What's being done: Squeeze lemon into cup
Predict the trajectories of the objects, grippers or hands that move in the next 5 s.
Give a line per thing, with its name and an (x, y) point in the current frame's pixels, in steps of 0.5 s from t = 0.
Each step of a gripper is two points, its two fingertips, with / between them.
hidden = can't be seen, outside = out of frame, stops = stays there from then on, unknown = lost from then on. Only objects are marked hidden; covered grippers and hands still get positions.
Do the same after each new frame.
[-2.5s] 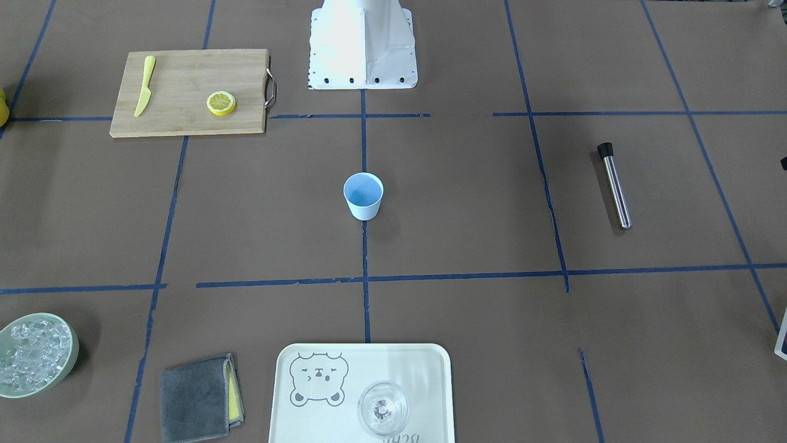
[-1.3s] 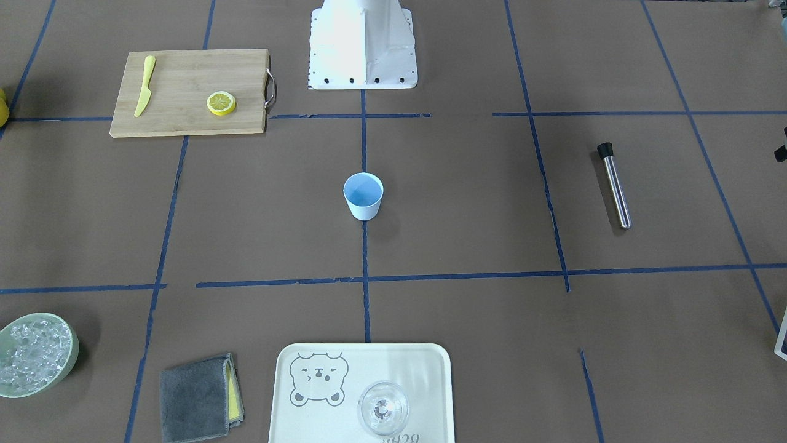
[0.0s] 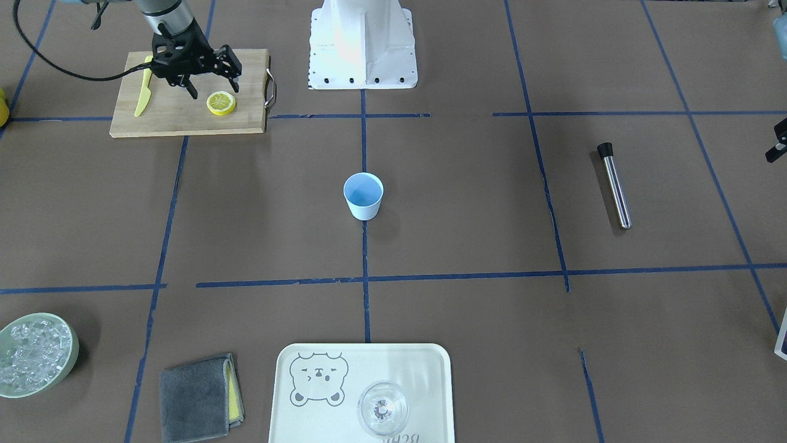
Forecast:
robot's right gripper: (237, 92)/(199, 98) (244, 86)/(208, 90) (241, 91)/(205, 94) (240, 98)/(203, 100) (236, 103)/(203, 105) (237, 106)/(208, 108) (231, 112)/(207, 113) (224, 114)/(210, 114) (214, 112)/(207, 112) (215, 108)/(210, 108) (248, 104)/(244, 104)

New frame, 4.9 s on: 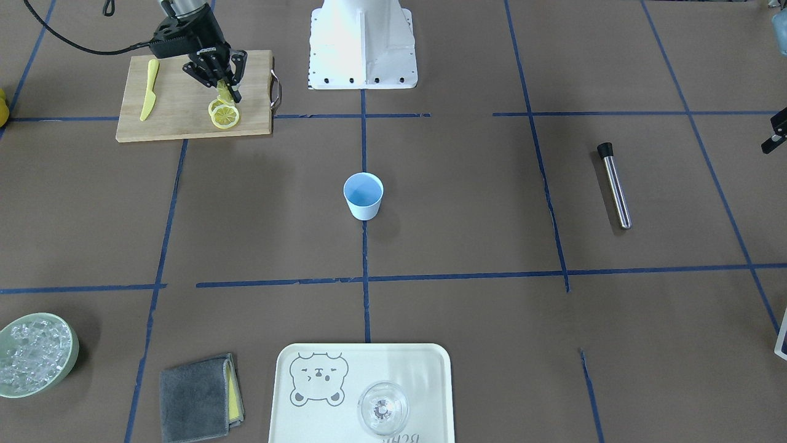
lemon slice: (225, 92) (282, 114) (338, 135) (367, 152) (366, 165) (364, 177) (364, 187) (363, 197) stops
robot's left gripper: outside/(765, 153) outside/(765, 153) outside/(765, 153) outside/(765, 153) outside/(763, 149) outside/(761, 146) outside/(761, 146) outside/(761, 146) (760, 171)/(720, 163) (686, 190)/(647, 188) (654, 199)/(615, 196)
robot's right gripper: (238, 104)/(235, 104) (306, 109)/(301, 109) (361, 138)/(357, 138) (381, 167)/(376, 166) (376, 178)/(372, 178) (370, 185)/(366, 185) (376, 186)/(359, 184) (378, 186)/(358, 183) (347, 178)/(321, 175) (251, 161)/(213, 160) (215, 153)/(166, 153)

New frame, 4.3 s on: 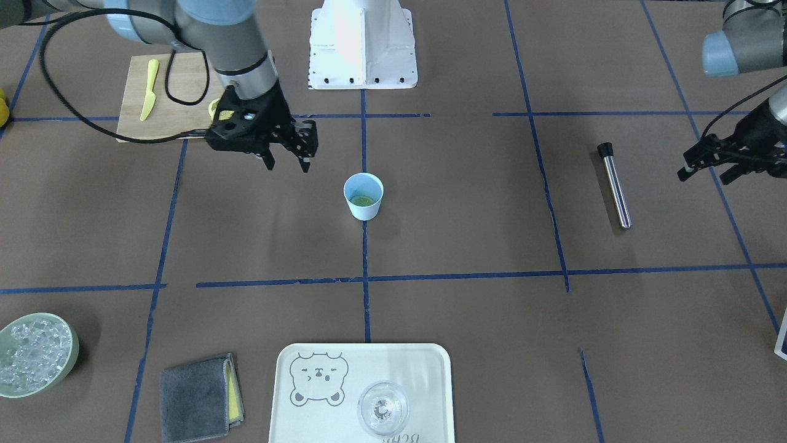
steel muddler with black tip: (615, 185) (615, 185) (615, 185) (615, 185) (614, 185) (591, 179) (544, 166) (469, 151) (414, 142) (370, 136) (371, 154)
robot's left gripper: (704, 187)/(665, 184) (659, 195)/(621, 192) (655, 209)/(617, 208) (642, 216)/(607, 214) (632, 216)/(603, 213) (615, 213)/(603, 212) (552, 200)/(538, 197) (452, 173)/(438, 167) (395, 167)/(381, 157) (372, 165)/(357, 151) (377, 160)/(362, 150)
robot's right gripper: (279, 166)/(246, 165) (219, 153)/(170, 154) (215, 153)/(166, 153) (215, 152)/(167, 153) (217, 152)/(169, 153) (218, 151)/(170, 152) (217, 150)/(169, 151) (215, 151)/(166, 151) (206, 152)/(158, 151) (197, 154)/(149, 152) (194, 156)/(146, 154)

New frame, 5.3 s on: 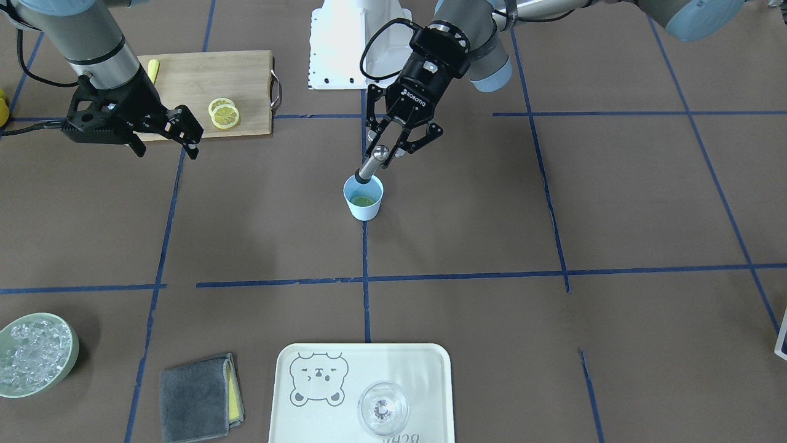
steel muddler with black tip: (371, 165) (371, 170) (369, 180) (369, 185) (370, 187) (364, 176) (358, 165) (418, 159) (490, 153) (553, 150) (596, 154)
robot's left gripper: (382, 169)/(367, 160) (381, 175)/(366, 166) (378, 184)/(363, 177) (378, 193)/(364, 186) (377, 193)/(363, 185) (370, 185)/(356, 177) (369, 167)/(353, 157) (381, 159)/(365, 147) (444, 163)/(430, 152) (583, 181)/(570, 174) (659, 184)/(646, 182)
robot's right gripper: (194, 156)/(146, 154) (195, 156)/(147, 153) (195, 156)/(147, 153) (195, 156)/(147, 154) (195, 156)/(147, 154) (195, 156)/(147, 154) (197, 155)/(148, 153) (196, 155)/(148, 153) (187, 158)/(138, 156) (141, 163)/(90, 160) (99, 158)/(45, 158)

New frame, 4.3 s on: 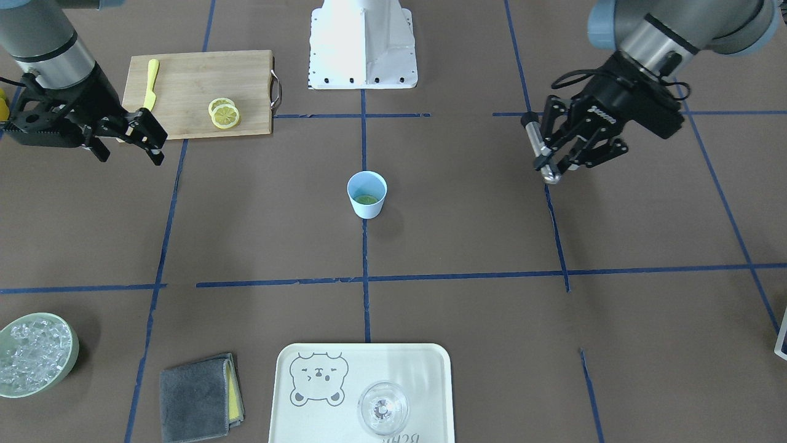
steel muddler with black tip: (540, 149) (582, 153) (625, 157) (643, 163) (634, 172) (625, 181) (614, 181) stops
robot's left gripper: (543, 179)/(529, 171) (643, 182)/(631, 179) (666, 186)/(654, 187) (652, 204)/(640, 203) (650, 211)/(637, 211) (642, 213)/(629, 213) (623, 211)/(611, 211) (620, 211)/(607, 211) (634, 206)/(596, 205) (676, 189)/(632, 180) (782, 168)/(734, 153)
robot's right gripper: (160, 162)/(110, 159) (107, 160)/(54, 159) (94, 157)/(41, 157) (93, 157)/(40, 157) (93, 158)/(40, 157) (93, 158)/(40, 157) (93, 158)/(40, 157) (93, 157)/(40, 157) (93, 157)/(40, 157) (56, 156)/(2, 158) outside

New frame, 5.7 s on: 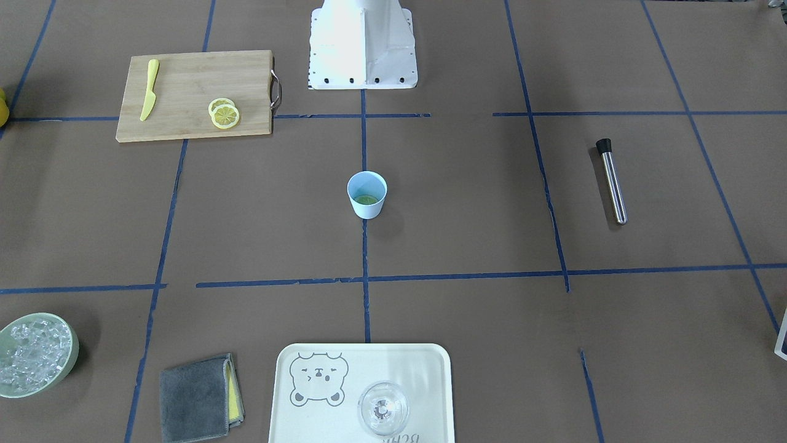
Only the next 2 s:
robot's left gripper: outside outside/(782, 118) outside/(759, 121) outside/(762, 127) outside

